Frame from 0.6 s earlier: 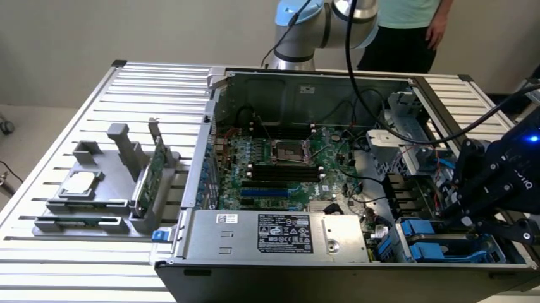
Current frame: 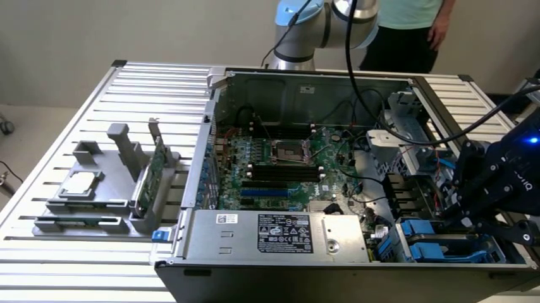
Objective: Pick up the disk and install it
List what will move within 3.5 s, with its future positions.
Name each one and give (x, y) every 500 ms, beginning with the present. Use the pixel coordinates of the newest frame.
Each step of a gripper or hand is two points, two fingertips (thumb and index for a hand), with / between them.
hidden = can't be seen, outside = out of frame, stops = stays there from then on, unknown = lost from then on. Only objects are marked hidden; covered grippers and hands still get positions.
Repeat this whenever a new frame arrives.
hand on the left: outside outside (449, 10)/(454, 12) (422, 32)/(420, 31) (425, 39)/(421, 38) (436, 43)/(431, 41) (447, 47)/(442, 45) (458, 51)/(452, 49)
hand on the right: (428, 41)/(430, 49) (478, 19)/(481, 26) (509, 5)/(511, 12) outside outside outside outside outside
gripper: (449, 226)/(447, 222) (449, 227)/(447, 222) (451, 231)/(445, 217) (454, 231)/(447, 216) (452, 231)/(445, 215) (446, 231)/(439, 215) stops

